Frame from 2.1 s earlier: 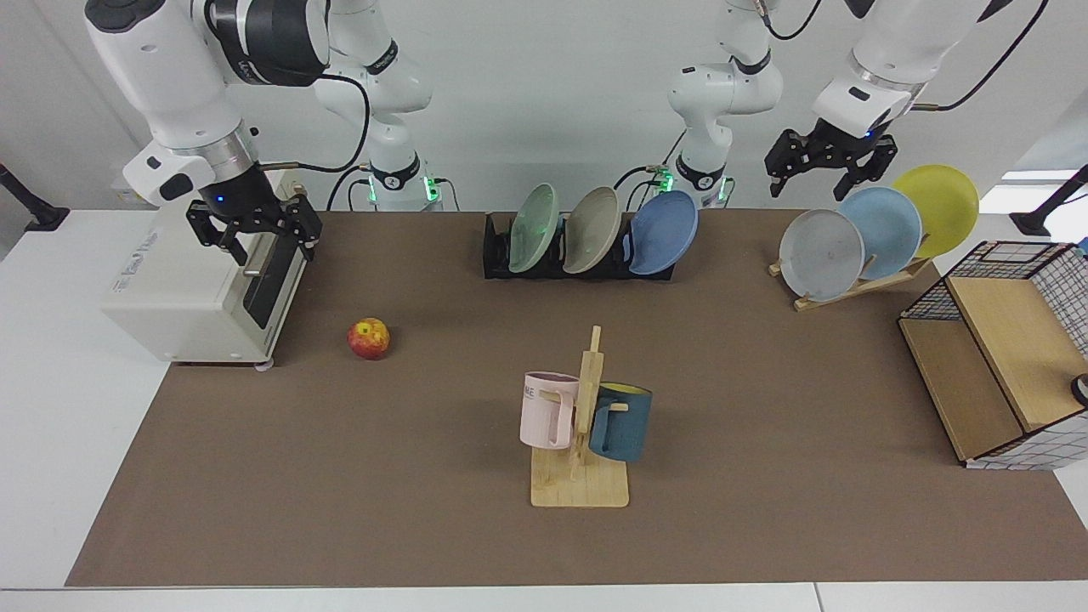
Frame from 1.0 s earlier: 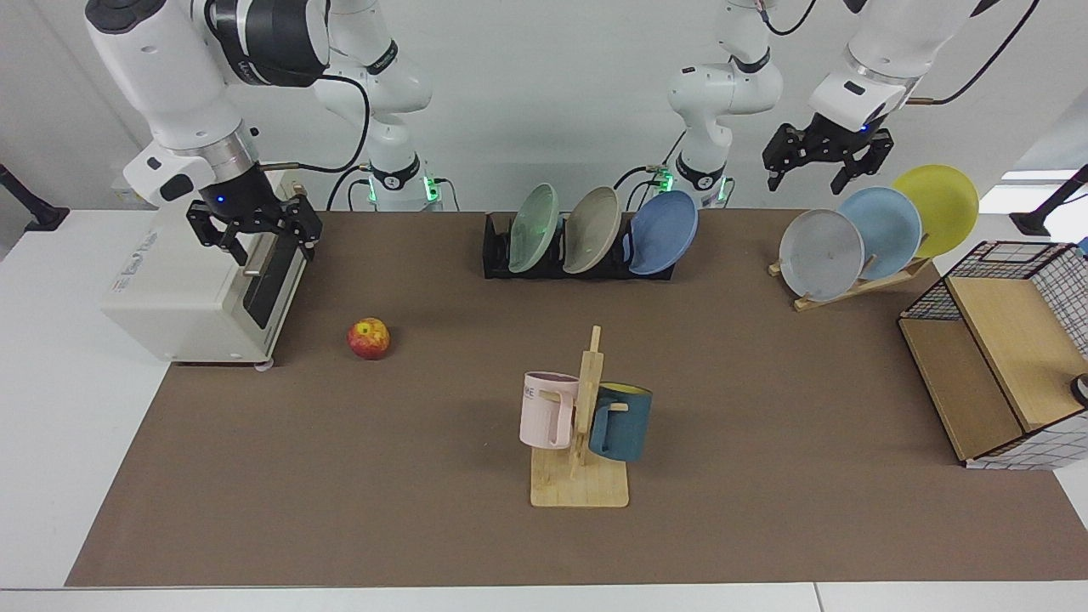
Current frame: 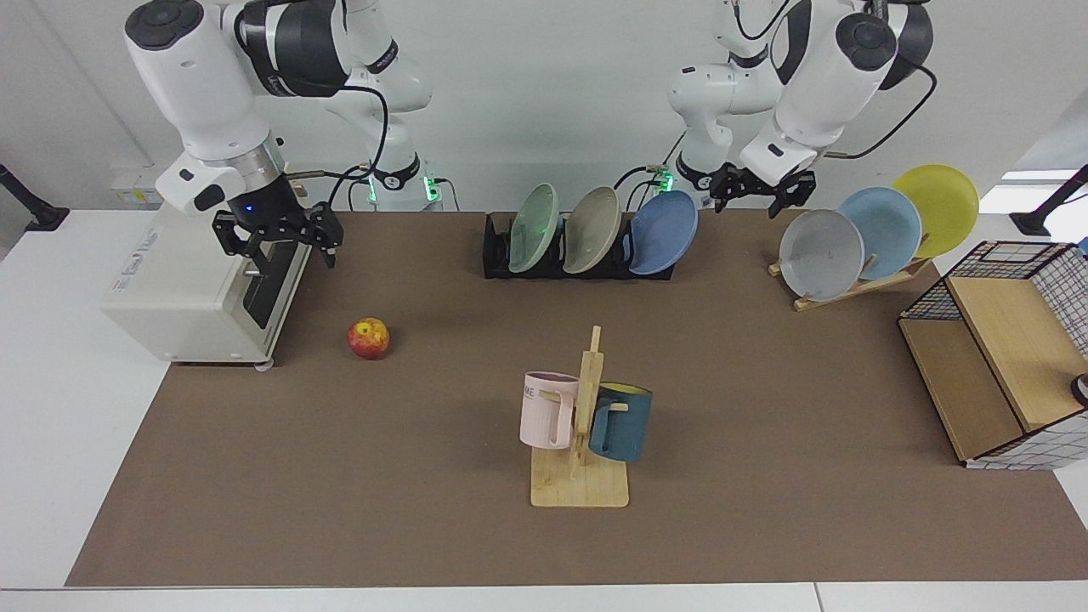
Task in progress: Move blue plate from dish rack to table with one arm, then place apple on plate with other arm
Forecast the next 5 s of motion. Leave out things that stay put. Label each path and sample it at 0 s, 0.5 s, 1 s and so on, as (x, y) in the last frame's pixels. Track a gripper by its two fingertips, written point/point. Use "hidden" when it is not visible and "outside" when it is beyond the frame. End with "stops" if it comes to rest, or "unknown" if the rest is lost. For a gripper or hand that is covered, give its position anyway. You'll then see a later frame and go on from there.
blue plate: (661, 233) (661, 233) (659, 232) (654, 232) (663, 233) (682, 250) (683, 282) (660, 309) (609, 327) (603, 329) (597, 340)
red apple: (367, 338) (367, 338) (367, 338) (367, 338) (367, 338) (367, 338) (365, 338) (360, 333) (337, 290) (343, 284) (356, 284)
left gripper: (264, 272)/(332, 267) (292, 291)/(357, 287) (322, 319)/(379, 316) (337, 341)/(389, 337) (345, 347)/(393, 345) (347, 348)/(392, 347) (345, 347)/(390, 346) (339, 341)/(386, 341) (315, 300)/(366, 299) (321, 296)/(372, 294) (333, 294)/(384, 292)
right gripper: (717, 211)/(772, 216) (684, 226)/(732, 233) (653, 216)/(691, 224) (655, 212)/(675, 218) (667, 209)/(684, 214) (695, 224)/(708, 230) (706, 260)/(713, 268) (688, 293)/(692, 301) (633, 312)/(638, 320) (626, 314)/(633, 324) (616, 313)/(655, 331)

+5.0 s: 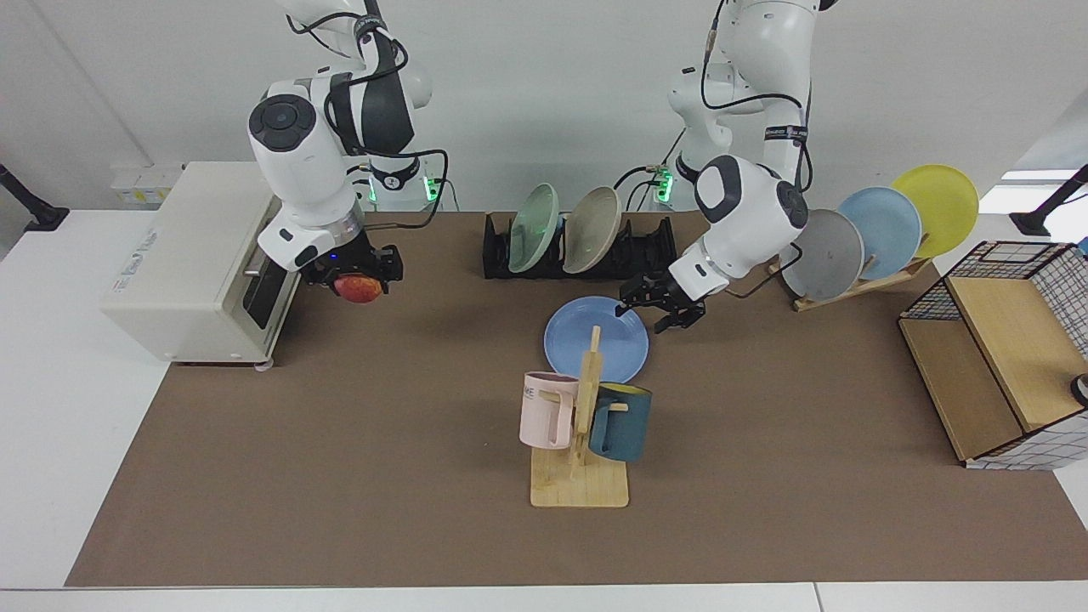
red apple: (357, 284) (362, 282) (452, 274) (519, 280) (547, 280) (594, 290) (597, 302) (592, 323) stops
left gripper: (333, 294)/(384, 292) (338, 292)/(391, 291) (430, 284)/(478, 284) (498, 291)/(543, 291) (527, 289)/(571, 291) (573, 299)/(616, 301) (576, 310)/(619, 313) (571, 330)/(612, 333) (573, 335)/(615, 338) (569, 324)/(619, 331) (560, 318)/(614, 326)
right gripper: (615, 313)/(656, 332) (615, 313)/(656, 332) (720, 242)/(779, 253) (758, 197)/(824, 204) (756, 206)/(823, 214) (765, 211)/(833, 219) (765, 211)/(833, 219) (780, 209)/(847, 216) stops

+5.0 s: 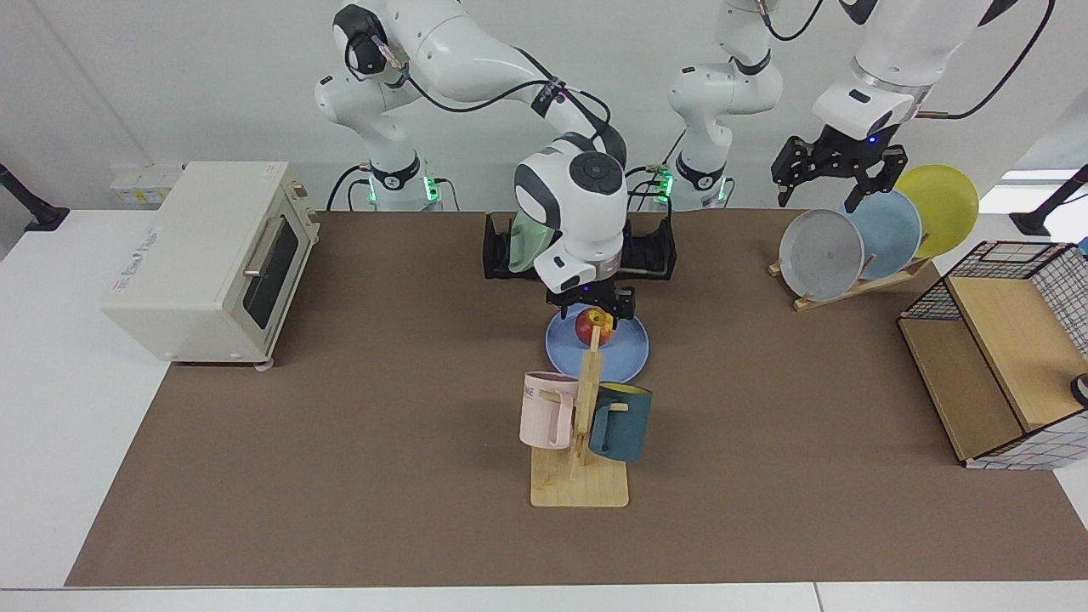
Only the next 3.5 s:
left gripper: (563, 318)/(617, 326) (455, 311)/(513, 316) (357, 300)/(418, 297) (296, 280)/(360, 275) (277, 262)/(347, 257) (261, 245)/(329, 240) (264, 247)/(330, 242) (272, 262)/(340, 257)

